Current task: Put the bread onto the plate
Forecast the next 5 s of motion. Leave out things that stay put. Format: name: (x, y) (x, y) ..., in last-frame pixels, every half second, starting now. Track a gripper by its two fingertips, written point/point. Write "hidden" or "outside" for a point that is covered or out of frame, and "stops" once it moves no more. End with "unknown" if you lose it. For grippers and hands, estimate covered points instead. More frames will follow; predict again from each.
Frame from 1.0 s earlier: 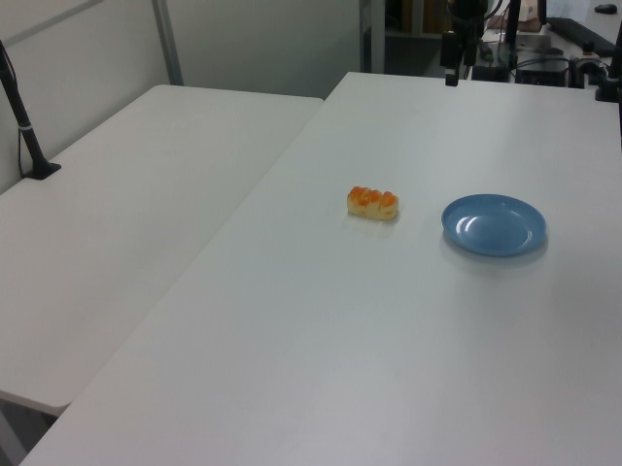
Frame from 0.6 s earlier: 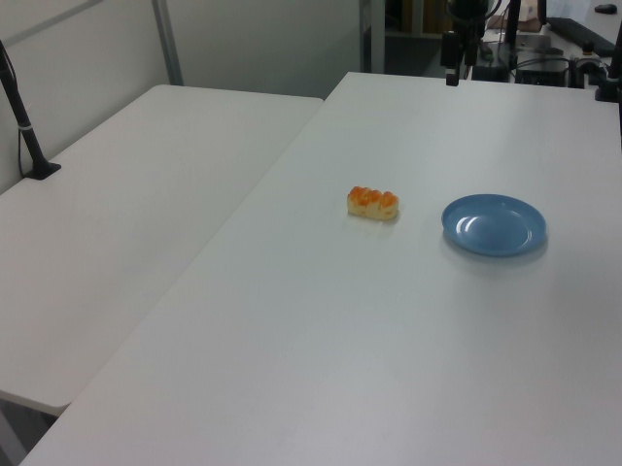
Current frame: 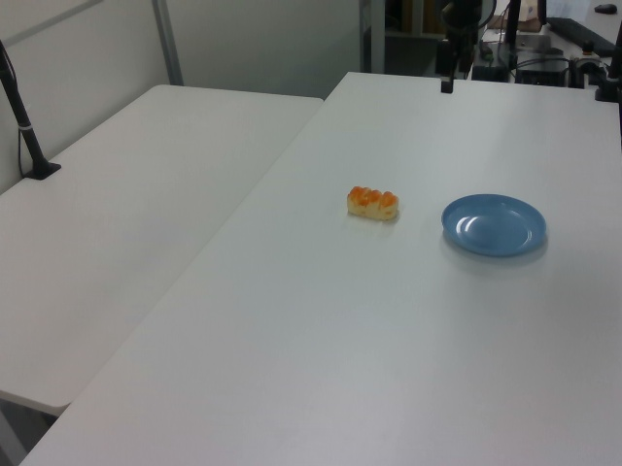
orange-topped bread loaf: (373, 203) (373, 203) (373, 203) (373, 203) (373, 203) (370, 201) (384, 185) (431, 179) (474, 191) (487, 210) (492, 220)
gripper: (463, 73)/(447, 92) (431, 101)/(415, 120) (396, 163)/(382, 185) (384, 186)/(370, 208) (379, 193)/(363, 213) (371, 204)/(362, 214) (375, 183)/(369, 192) (433, 182)/(428, 192) (477, 197)/(473, 207) (487, 199)/(480, 219) (484, 189)/(476, 214)

